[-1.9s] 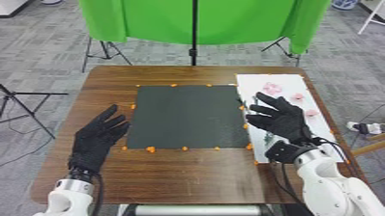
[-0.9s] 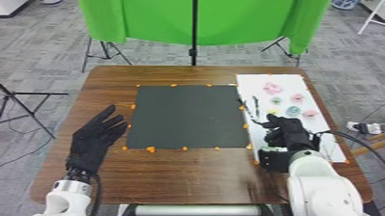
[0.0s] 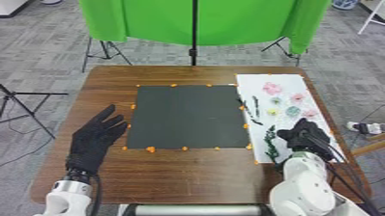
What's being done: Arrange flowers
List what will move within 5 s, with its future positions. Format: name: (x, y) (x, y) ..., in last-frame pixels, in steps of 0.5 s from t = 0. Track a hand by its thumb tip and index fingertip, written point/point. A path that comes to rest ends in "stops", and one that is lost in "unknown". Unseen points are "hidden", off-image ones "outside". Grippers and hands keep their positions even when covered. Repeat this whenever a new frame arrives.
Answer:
green leafy sprig: (271, 144) (271, 144) hidden hidden hidden hidden hidden hidden (151, 132) stops
left hand: (114, 136)/(126, 124) (114, 136)/(127, 124) (114, 137)/(127, 126) (111, 136)/(123, 125) (108, 133)/(120, 121) (119, 116)/(132, 103) (120, 94)/(134, 80) (118, 93)/(132, 79) (106, 105)/(120, 92) (103, 119)/(116, 106) (101, 128)/(113, 115)
right hand: (283, 142)/(277, 133) (269, 148)/(267, 140) (264, 145)/(265, 136) (256, 145)/(257, 136) (228, 125)/(232, 117) (178, 121)/(178, 112) (159, 122)/(158, 113) (148, 131)/(146, 122) (152, 116)/(149, 103) (257, 116)/(250, 104) (320, 124)/(311, 114)

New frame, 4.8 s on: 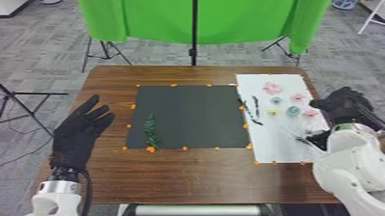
thin branched stem with buds: (315, 144) (315, 144) (302, 138) (270, 123) (228, 123) (188, 131) (182, 132) stops
right hand: (321, 115)/(310, 104) (319, 137)/(312, 129) (308, 145)/(303, 138) (280, 131)/(276, 124) (238, 129)/(234, 122) (195, 133)/(191, 126) (189, 135)/(184, 127) (187, 138)/(182, 128) (202, 124)/(194, 114) (235, 106)/(227, 96) (259, 110)/(255, 100)

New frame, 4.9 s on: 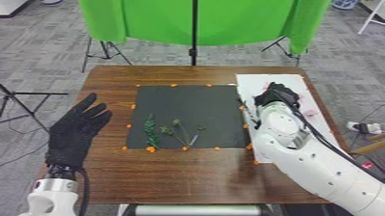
dark forked twig: (251, 110) (251, 110) (251, 110) (251, 110) (251, 110) (251, 110) hidden hidden (242, 114) (234, 120) (225, 127)
right hand: (260, 109)/(255, 100) (257, 113)/(253, 104) (254, 116)/(252, 108) (251, 120)/(250, 112) (259, 116)/(256, 107) (253, 120)/(250, 112) (249, 119)/(248, 110) (249, 119)/(247, 112) (248, 115)/(244, 108) (241, 121)/(238, 114) (233, 131)/(230, 123)

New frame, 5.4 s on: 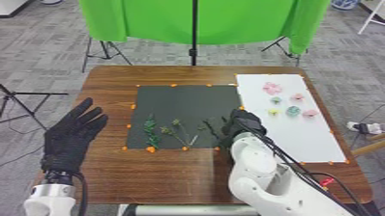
yellow flower: (273, 112) (273, 112) hidden hidden hidden hidden hidden hidden hidden (139, 130) (139, 130)
left hand: (94, 130)/(106, 117) (94, 130)/(106, 117) (96, 131)/(108, 118) (97, 130)/(109, 117) (98, 122)/(110, 109) (99, 109)/(112, 95) (101, 96)/(114, 81) (99, 98)/(112, 84) (97, 104)/(110, 90) (95, 112)/(107, 98) (93, 122)/(105, 108)
right hand: (226, 138)/(224, 130) (236, 128)/(229, 119) (261, 127)/(256, 119) (270, 122)/(266, 116) (240, 118)/(238, 111) (193, 114)/(190, 106) (145, 110)/(142, 102) (137, 116)/(133, 106) (138, 124)/(135, 113) (174, 124)/(169, 114) (263, 113)/(254, 106)

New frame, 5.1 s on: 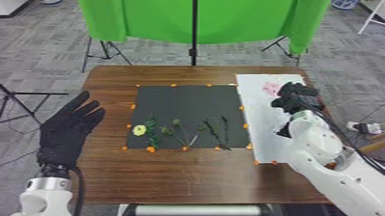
left hand: (92, 124)/(104, 110) (93, 125)/(105, 111) (92, 124)/(104, 111) (94, 115)/(106, 101) (105, 100)/(118, 86) (109, 94)/(122, 79) (111, 92)/(124, 77) (103, 100)/(116, 86) (97, 116)/(110, 103) (95, 121)/(108, 108) (96, 124)/(109, 111)
right hand: (281, 111)/(271, 104) (289, 122)/(284, 116) (288, 121)/(285, 115) (209, 107)/(208, 100) (156, 106)/(154, 99) (155, 113)/(153, 105) (155, 112)/(152, 104) (148, 106)/(146, 91) (220, 74)/(208, 64) (301, 109)/(291, 101) (315, 127)/(307, 122)

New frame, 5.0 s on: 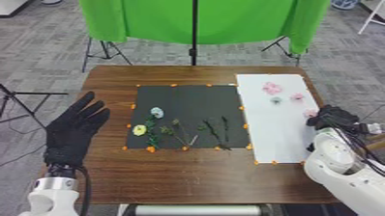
small pink flower: (312, 113) (307, 114) (303, 112) hidden hidden hidden hidden (168, 123) (166, 125) stops
right hand: (315, 127)/(307, 122) (311, 123)/(306, 116) (305, 120)/(301, 113) (299, 113)/(292, 107) (296, 114)/(291, 108) (267, 109)/(263, 102) (211, 107)/(208, 99) (182, 121)/(178, 113) (168, 129)/(165, 120) (169, 125)/(163, 111) (185, 104)/(183, 90)

